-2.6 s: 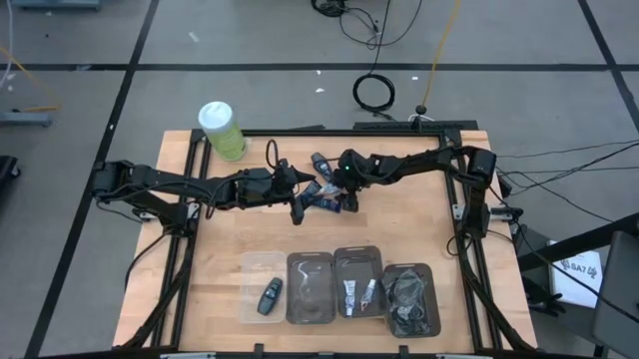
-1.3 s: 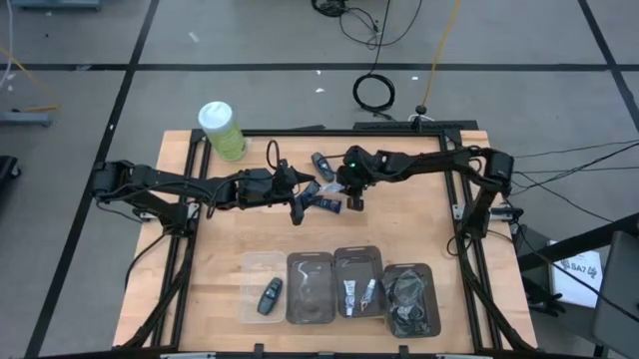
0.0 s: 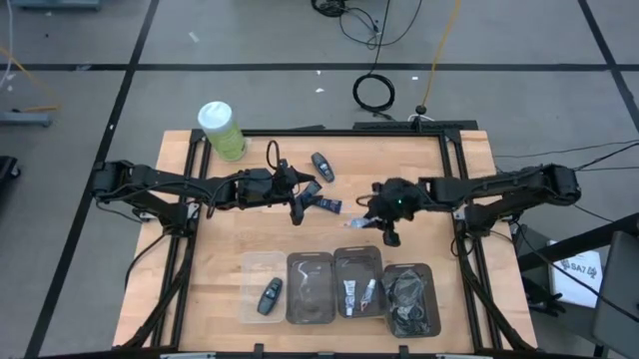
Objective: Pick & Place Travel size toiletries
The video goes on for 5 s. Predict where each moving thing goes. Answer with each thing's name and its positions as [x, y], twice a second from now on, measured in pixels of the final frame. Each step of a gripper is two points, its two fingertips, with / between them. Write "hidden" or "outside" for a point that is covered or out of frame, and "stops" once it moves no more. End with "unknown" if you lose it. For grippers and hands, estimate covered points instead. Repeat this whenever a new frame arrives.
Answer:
white toothpaste tube: [359, 222] [360, 238] [361, 254] [361, 267] [357, 271] stops
robot's right gripper: [361, 223]/[361, 218] [363, 248]/[362, 243] [365, 266]/[363, 262] [364, 268]/[362, 263] [361, 272]/[359, 268] stops

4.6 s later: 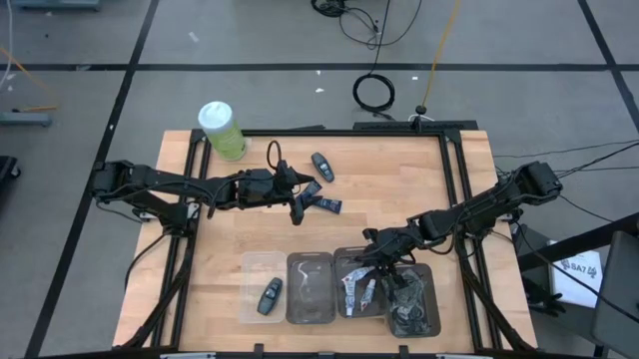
dark gray deodorant bottle: [323, 167] [323, 167] [323, 167] [323, 167] [323, 167] [323, 167] [323, 167] [323, 167] [323, 167] [330, 167] [319, 193]
robot's left gripper: [315, 178]/[322, 195] [315, 179]/[322, 195] [315, 179]/[322, 195] [303, 169]/[316, 180] [312, 152]/[326, 160] [321, 156]/[335, 163] [306, 166]/[319, 175] [306, 162]/[318, 172] [309, 166]/[317, 172] [316, 164]/[323, 171] [314, 185]/[320, 196]
robot's right gripper: [363, 276]/[360, 270] [362, 276]/[360, 270] [360, 271]/[356, 261] [370, 258]/[365, 248] [366, 239]/[364, 228] [369, 234]/[368, 223] [369, 234]/[368, 223] [369, 234]/[368, 223] [369, 234]/[368, 224] [371, 234]/[370, 224] [384, 230]/[383, 220]

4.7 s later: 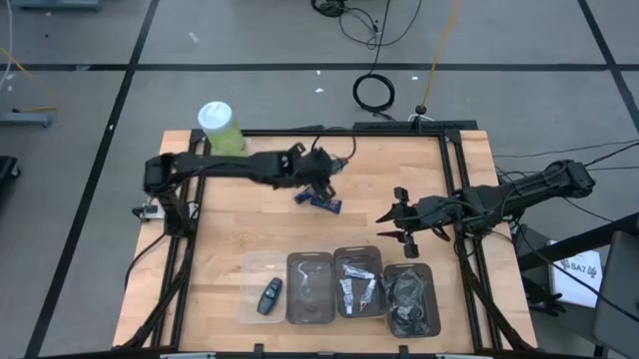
dark gray deodorant bottle: [334, 167] [309, 211] [284, 275] [259, 294] stops
dark gray deodorant bottle: [270, 296] [270, 296] [270, 296] [264, 313] stops
robot's left gripper: [320, 165]/[327, 175] [300, 207]/[306, 218] [267, 270]/[271, 279] [254, 276]/[256, 278] [267, 256]/[268, 257] [298, 206]/[299, 208] [299, 182]/[308, 193] stops
robot's right gripper: [377, 232]/[376, 222] [388, 227]/[387, 216] [389, 226]/[388, 216] [389, 227]/[388, 216] [389, 227]/[388, 216] [389, 226]/[388, 216] [398, 224]/[396, 213] [412, 231]/[408, 220] [411, 227]/[408, 217] [406, 206]/[405, 196] [402, 203]/[402, 197]

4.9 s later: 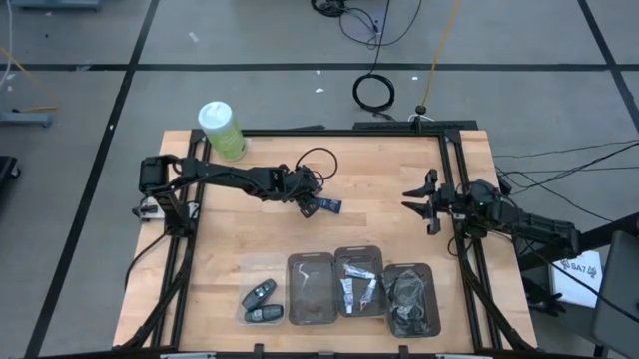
navy blue tube: [309, 191] [309, 191] [309, 191] [309, 191] [309, 188] [313, 187] [317, 198] [316, 221] [312, 248] [313, 260] [316, 267]
robot's left gripper: [301, 184]/[310, 195] [297, 187]/[307, 198] [295, 189]/[304, 200] [297, 193]/[302, 200] [296, 190]/[300, 196] [301, 185]/[305, 192] [314, 198]/[316, 205] [312, 220]/[312, 227] [305, 248]/[305, 255] [304, 258]/[305, 266] [307, 268]/[308, 275]

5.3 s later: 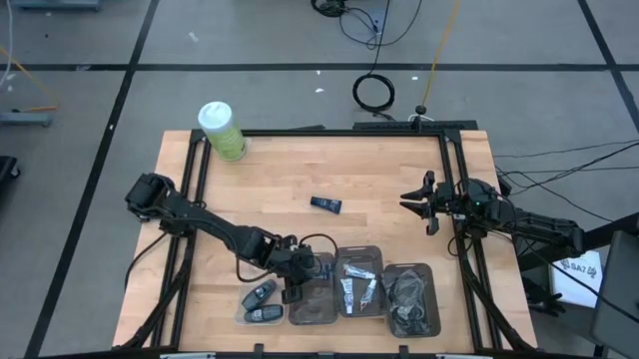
navy blue tube: [318, 272] [318, 271] [317, 274] [316, 282] [316, 290] stops
robot's left gripper: [306, 271]/[307, 278] [306, 269]/[307, 277] [305, 269]/[306, 277] [305, 266]/[307, 280] [313, 254]/[313, 269] [302, 209]/[305, 223] [285, 178]/[290, 188] [284, 176]/[290, 186] [291, 178]/[300, 191] [315, 174]/[322, 190] [317, 189]/[322, 205]

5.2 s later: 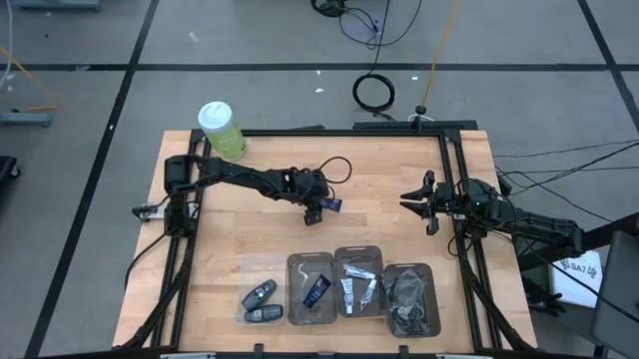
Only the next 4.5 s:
navy blue tube: [326, 203] [327, 199] [329, 199] [329, 200] [329, 200] [331, 199] [334, 198] [333, 210] [328, 240] [323, 271]
robot's left gripper: [317, 192]/[321, 207] [321, 195]/[324, 209] [321, 200]/[324, 210] [322, 201]/[323, 208] [322, 201]/[323, 208] [324, 199]/[326, 206] [325, 197]/[327, 205] [325, 207]/[326, 215] [322, 237]/[321, 246] [315, 267]/[314, 276]

